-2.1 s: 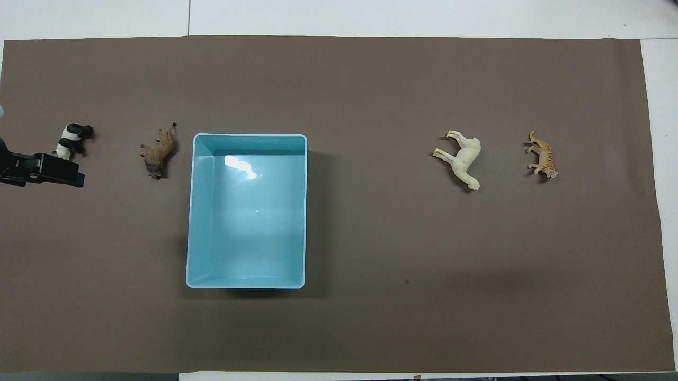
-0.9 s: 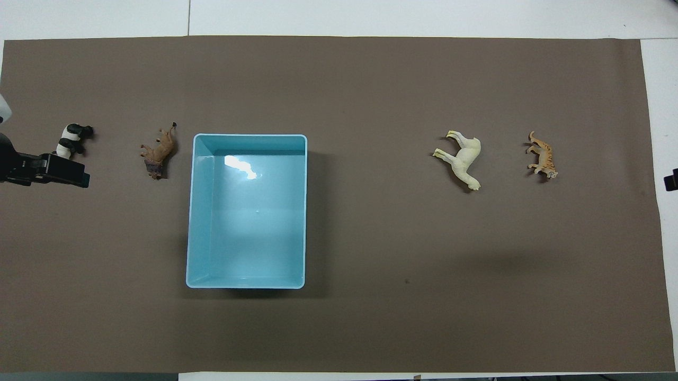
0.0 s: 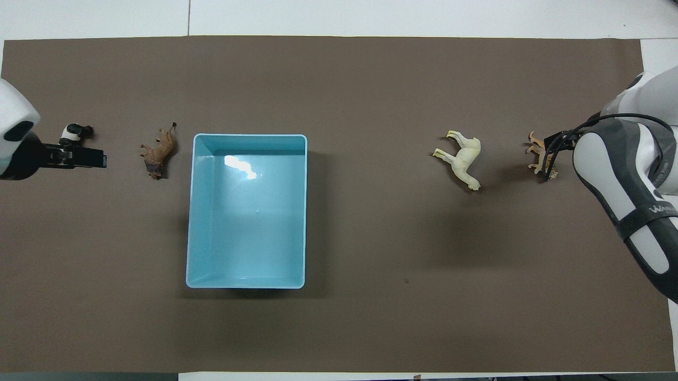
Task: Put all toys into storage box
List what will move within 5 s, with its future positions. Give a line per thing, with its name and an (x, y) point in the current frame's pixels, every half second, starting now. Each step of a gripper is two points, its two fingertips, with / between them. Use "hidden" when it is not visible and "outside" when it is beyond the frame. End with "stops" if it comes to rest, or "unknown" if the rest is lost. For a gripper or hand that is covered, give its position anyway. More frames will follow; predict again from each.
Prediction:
brown toy lion: (158, 155) (158, 155) (158, 155) (158, 155) (158, 155) (158, 155) (159, 155) (159, 155) (144, 146) (160, 145) (217, 165)
orange striped toy tiger: (543, 158) (543, 158) (543, 158) (542, 158) (547, 152) (553, 141) (427, 175) hidden hidden hidden (275, 226)
robot's left gripper: (101, 160)/(50, 159) (157, 151)/(117, 149) (170, 137)/(132, 133) (170, 146)/(133, 139) (172, 148)/(136, 140) (174, 149)/(138, 141) (171, 149)/(143, 143) (171, 148)/(143, 144) (162, 145)/(132, 141) (139, 116)/(104, 114) (230, 145)/(193, 153)
robot's right gripper: (588, 146)/(547, 150) (565, 147)/(528, 150) (551, 149)/(516, 155) (544, 150)/(521, 154) (545, 151)/(524, 154) (572, 134)/(547, 137) (448, 151)/(418, 148) (285, 205)/(258, 196) (273, 212)/(240, 197) (343, 186)/(303, 164) (470, 138)/(431, 120)

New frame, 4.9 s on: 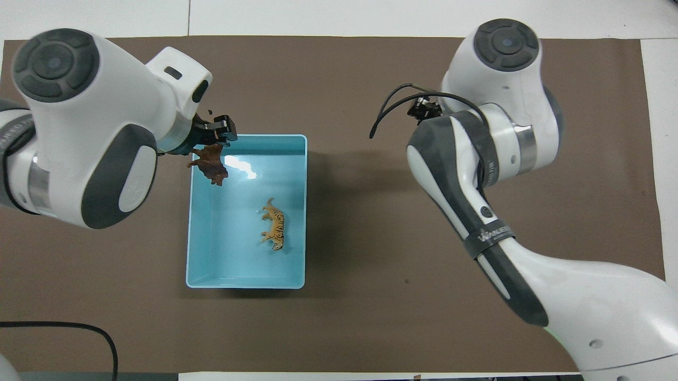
black and white toy panda: hidden hidden (72, 142) (72, 142) (72, 142) (72, 142) (72, 142) (73, 141) (80, 123) (128, 107) (208, 148)
brown toy lion: (211, 160) (257, 196) (254, 187) (254, 187) (254, 187) (254, 187) hidden (230, 187) stops
cream toy horse: hidden (462, 159) (462, 159) (457, 160) (446, 157) (343, 159) hidden (268, 185) stops
robot's left gripper: (222, 139)/(185, 147) (222, 149)/(174, 158) (100, 138)/(54, 130) (65, 126)/(23, 114) (73, 123)/(35, 110) (82, 133)/(45, 120) (84, 138)/(50, 126) (81, 137)/(66, 131) (91, 117)/(74, 113) (154, 100)/(133, 103) (231, 150)/(208, 155)
robot's right gripper: (457, 140)/(418, 123) (487, 148)/(452, 131) (479, 159)/(446, 144) (464, 160)/(446, 152) (440, 151)/(423, 145) (276, 188)/(258, 177) (260, 193)/(237, 178) (291, 192)/(255, 161) (445, 116)/(407, 82) (569, 97)/(525, 84) (659, 108)/(610, 103)

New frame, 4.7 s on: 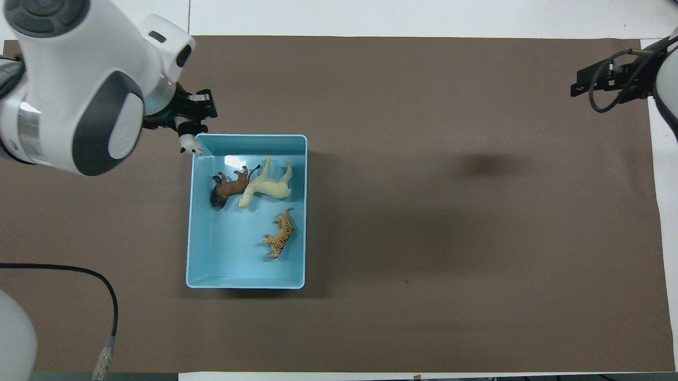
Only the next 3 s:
black and white toy panda: (191, 126) (223, 166) (240, 186) stops
robot's left gripper: (201, 123)/(181, 127) (236, 152)/(196, 160) (201, 135)/(153, 143) (111, 139)/(55, 138) (108, 174)/(51, 173) (89, 177)/(30, 177) (94, 169)/(38, 169)
robot's right gripper: (620, 98)/(575, 92) outside/(632, 130) outside outside outside stops

